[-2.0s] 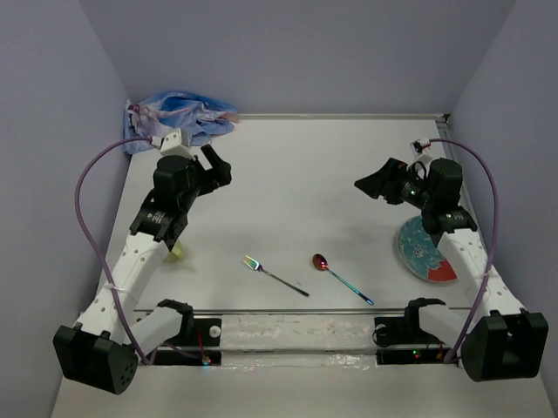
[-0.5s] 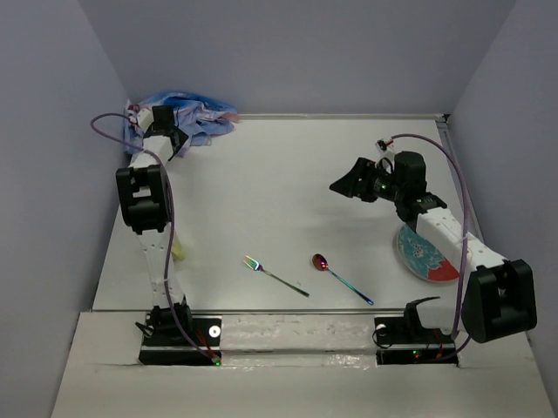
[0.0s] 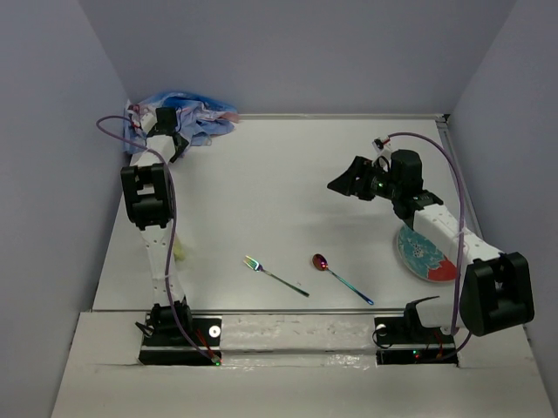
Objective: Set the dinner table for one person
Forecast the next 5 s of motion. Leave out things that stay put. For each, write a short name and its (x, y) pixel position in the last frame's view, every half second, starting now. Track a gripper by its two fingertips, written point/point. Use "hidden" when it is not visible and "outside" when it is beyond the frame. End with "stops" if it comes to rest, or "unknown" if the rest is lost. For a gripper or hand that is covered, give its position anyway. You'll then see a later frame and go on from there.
blue printed cloth placemat: (178, 119) (197, 126) (221, 134) (267, 153) (276, 157) stops
robot's left gripper: (175, 156)/(181, 148) (188, 151)/(188, 151) (294, 137)/(294, 137) (318, 189)/(337, 184) (221, 168)/(233, 153) (203, 180)/(207, 158) (204, 181)/(203, 160) (203, 172)/(200, 154) (204, 174)/(202, 157) (199, 170)/(198, 164) (201, 176)/(198, 156)
robot's right gripper: (328, 185)/(340, 188) (328, 184)/(340, 186) (333, 170)/(350, 173) (350, 167)/(368, 170) (340, 177)/(354, 182) (333, 179)/(348, 185) (324, 185)/(339, 190) (327, 182)/(343, 187) (331, 180)/(348, 185) stops

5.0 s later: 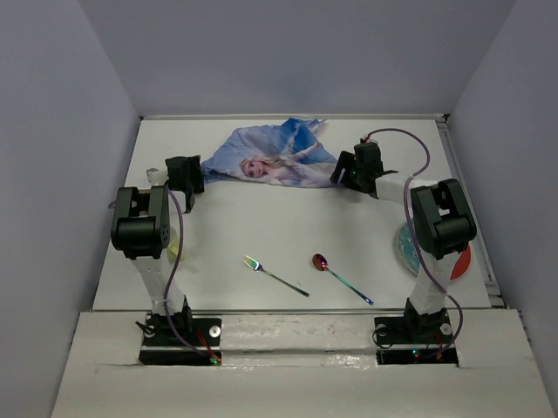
blue printed cloth placemat: (276, 157) (276, 157) (276, 157) (276, 156) (277, 148) (291, 150) (290, 114) (286, 143) (287, 177) stops
robot's left gripper: (201, 175)/(198, 156) (201, 181)/(199, 162) (203, 174)/(202, 163) (204, 169)/(204, 169) (199, 134)/(199, 134) (212, 89)/(212, 89) (205, 36)/(205, 36) (215, 161)/(215, 161) (203, 193)/(212, 182) (209, 205)/(221, 195) (211, 215)/(224, 206)
robot's right gripper: (333, 177)/(350, 183) (334, 178)/(350, 183) (338, 179)/(344, 180) (340, 180)/(340, 180) (350, 155)/(350, 155) (382, 107)/(382, 107) (401, 35)/(401, 35) (370, 177)/(370, 177) (372, 204)/(373, 205) (377, 195)/(381, 198) (345, 207)/(345, 207)

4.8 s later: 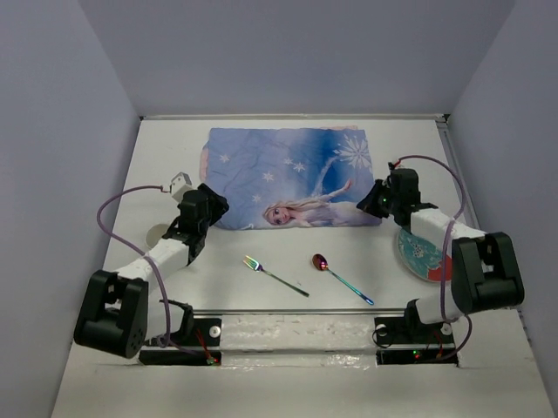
red and teal plate: (432, 248) (432, 248) (432, 248) (432, 248) (432, 248) (432, 248) (432, 248) (432, 248) (432, 248) (432, 248) (422, 231)
robot's left gripper: (212, 207)/(224, 198) (208, 221)/(221, 212) (206, 232)/(219, 222) (200, 231)/(216, 217) (202, 232)/(214, 221) (209, 223)/(209, 223) (209, 222)/(209, 222) (209, 225)/(209, 225) (210, 224)/(225, 214) (236, 187)/(262, 187) (223, 181)/(252, 188)
robot's right gripper: (357, 205)/(357, 205) (350, 214)/(350, 214) (357, 222)/(357, 222) (362, 205)/(376, 213) (371, 214)/(383, 222) (376, 221)/(378, 222) (380, 217)/(380, 217) (384, 222)/(386, 223) (384, 214)/(393, 219) (424, 225)/(424, 225) (419, 219)/(419, 219)

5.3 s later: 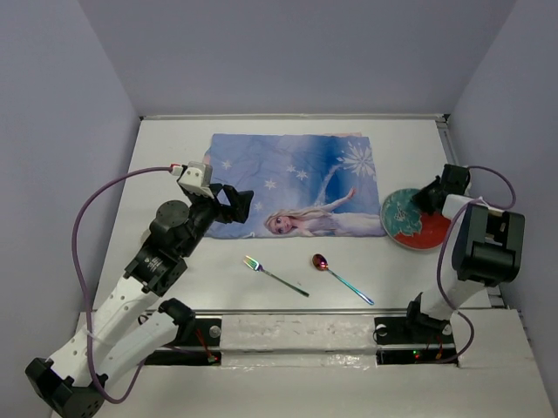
red and teal plate: (416, 219) (415, 216) (414, 214) (412, 209) (418, 196) (352, 178) (286, 183) (280, 184) stops
robot's left gripper: (221, 184)/(251, 191) (219, 184)/(249, 190) (219, 185)/(248, 192) (220, 185)/(250, 191) (218, 184)/(248, 190) (198, 180)/(230, 181) (192, 180)/(224, 179) (191, 179)/(223, 178) (188, 179)/(220, 177) (148, 180)/(180, 169) (100, 188)/(130, 174)
robot's right gripper: (415, 200)/(415, 200) (432, 195)/(443, 212) (434, 231)/(439, 252) (426, 233)/(426, 233) (433, 215)/(433, 215) (333, 158)/(333, 158) (311, 184)/(311, 184) (304, 187)/(304, 187) (304, 178)/(319, 186) (233, 191)/(249, 185) (176, 248)/(187, 231)

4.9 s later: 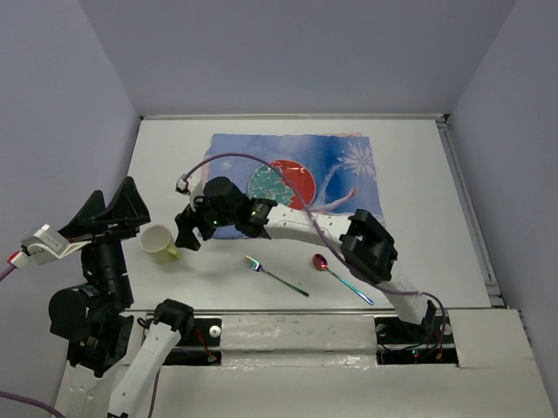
pale yellow mug: (160, 244) (160, 244) (163, 243) (222, 186) (329, 129) (354, 137) (360, 138) stops
robot's left gripper: (100, 187)/(130, 174) (115, 189)/(146, 177) (113, 192)/(144, 178) (127, 192)/(157, 184) (182, 200)/(212, 199) stops
robot's right gripper: (176, 243)/(188, 226) (170, 256)/(180, 239) (175, 250)/(176, 248) (226, 204)/(228, 202) (327, 142)/(330, 142) (362, 143)/(365, 143) (360, 147)/(363, 147) (357, 147)/(360, 148) (348, 135)/(366, 137) (311, 241)/(321, 239) (335, 275)/(347, 274)

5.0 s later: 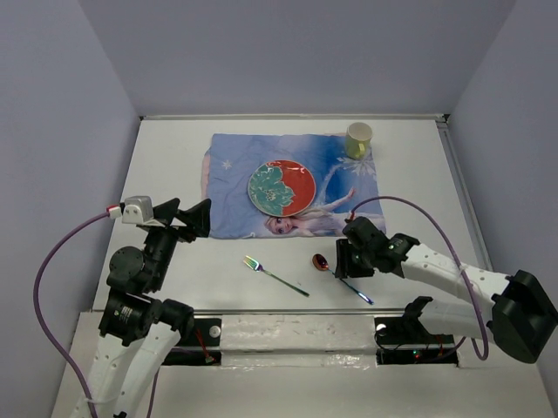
iridescent spoon: (341, 278) (339, 277) (333, 275) (331, 273) (331, 273) (329, 270) (326, 238) (329, 198) (328, 181) stops
robot's right gripper: (336, 276)/(348, 275) (337, 282)/(342, 281) (334, 280)/(340, 278) (330, 272)/(335, 270) (326, 273)/(333, 270) (329, 273)/(329, 273) (323, 210)/(323, 210) (331, 176)/(331, 176) (331, 179)/(331, 179) (323, 170)/(331, 170) (275, 262)/(283, 254)

